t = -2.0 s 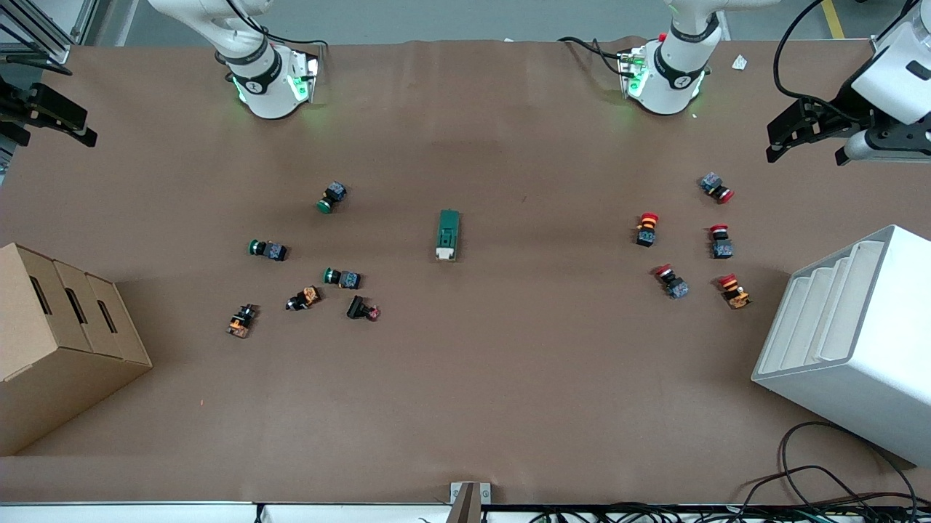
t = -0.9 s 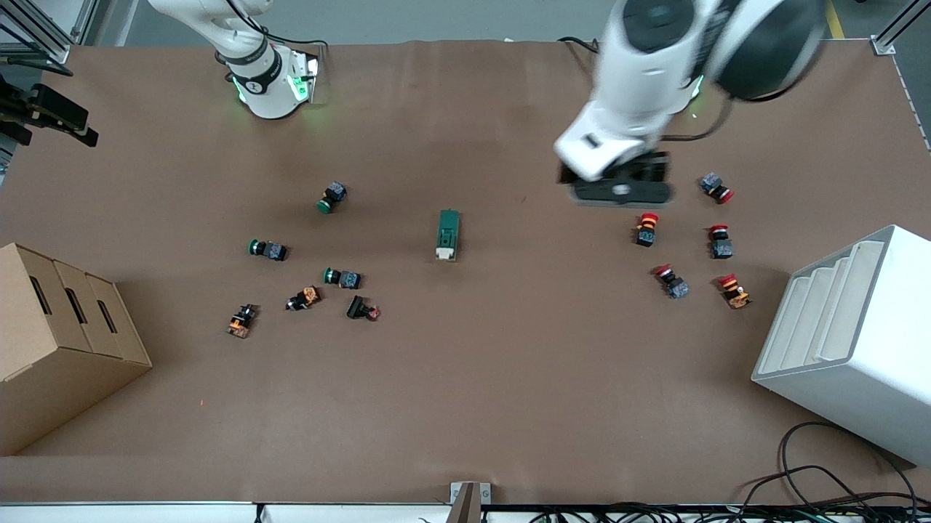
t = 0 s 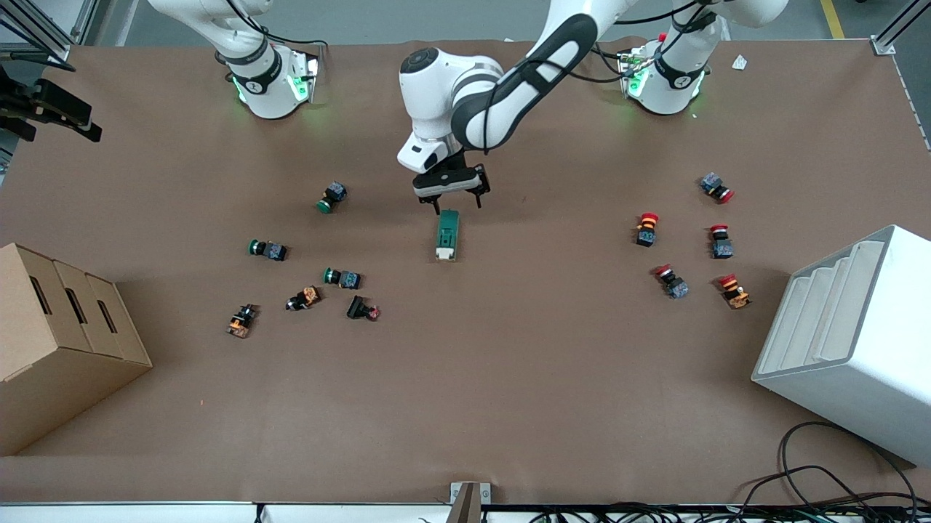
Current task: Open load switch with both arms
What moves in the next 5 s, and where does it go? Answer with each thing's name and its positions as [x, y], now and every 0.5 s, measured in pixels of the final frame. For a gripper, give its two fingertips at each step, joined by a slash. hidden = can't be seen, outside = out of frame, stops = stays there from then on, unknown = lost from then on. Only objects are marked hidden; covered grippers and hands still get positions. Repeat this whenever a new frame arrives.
robot's right gripper: [37, 136]/[99, 136] [38, 144]/[99, 144] [87, 191]/[141, 194] [212, 206]/[255, 229] [308, 235]/[340, 267] [374, 246]/[391, 283] [421, 247]/[425, 285] [444, 226]/[447, 264] [442, 220]/[445, 257] [437, 210]/[440, 247] [439, 197]/[443, 235]

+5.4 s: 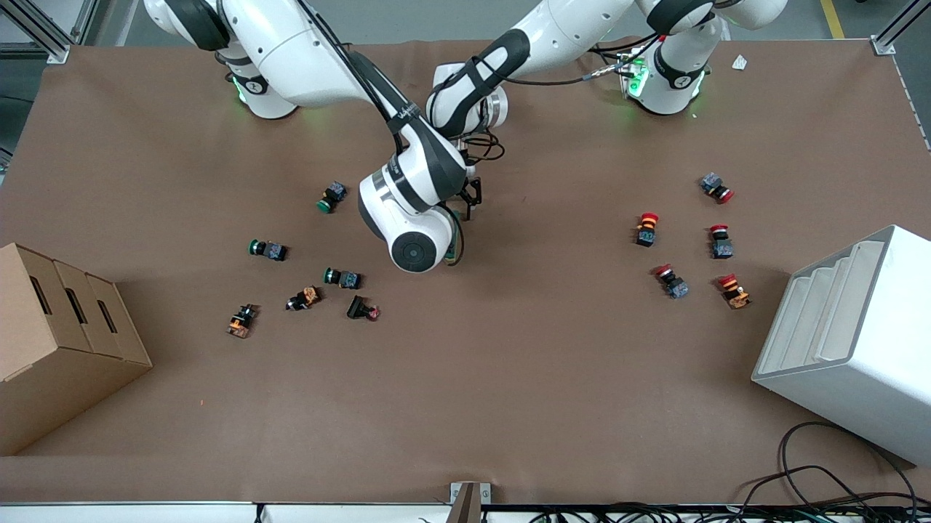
robot's left gripper: [433, 217]/[467, 219] [433, 217]/[467, 219] [433, 216]/[468, 219] [433, 216]/[468, 219] [431, 217]/[467, 218] [432, 221]/[472, 217] [489, 269]/[536, 257] [596, 297]/[650, 281] [692, 252]/[754, 247] [756, 197]/[822, 201] [768, 159]/[833, 162]
robot's right gripper: [440, 189]/[445, 226] [440, 181]/[445, 218] [440, 184]/[445, 220] [439, 189]/[445, 225] [383, 225]/[406, 259] [273, 263]/[315, 283] [174, 274]/[222, 282] [107, 262]/[160, 267] [68, 254]/[124, 257] [56, 237]/[114, 240] [54, 229]/[113, 232]

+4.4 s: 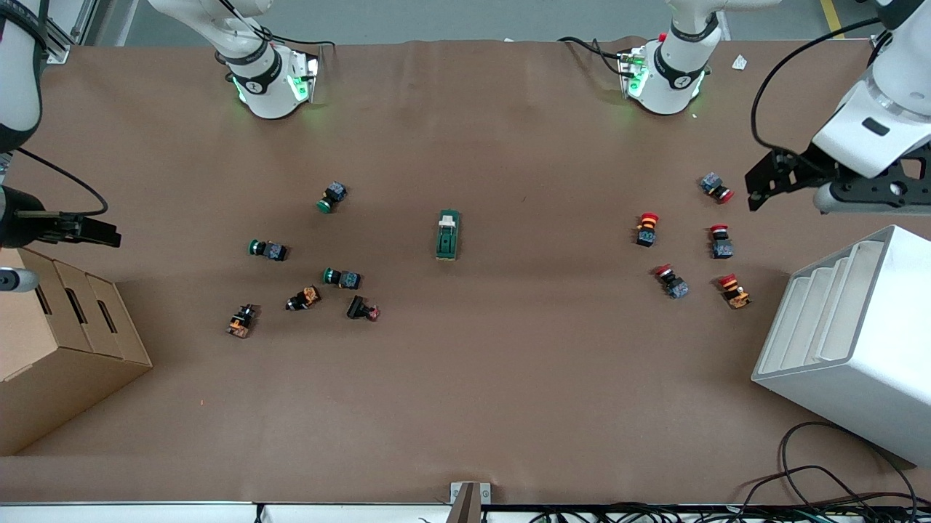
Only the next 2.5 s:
robot's left gripper: [752, 208]/[818, 211] [769, 162]/[834, 165] [785, 160]/[850, 164] [792, 176]/[858, 181] stops
robot's right gripper: [60, 239]/[118, 242] [57, 232]/[115, 235] [44, 204]/[105, 206] [47, 169]/[107, 172] [47, 150]/[106, 153] [45, 147]/[104, 151]

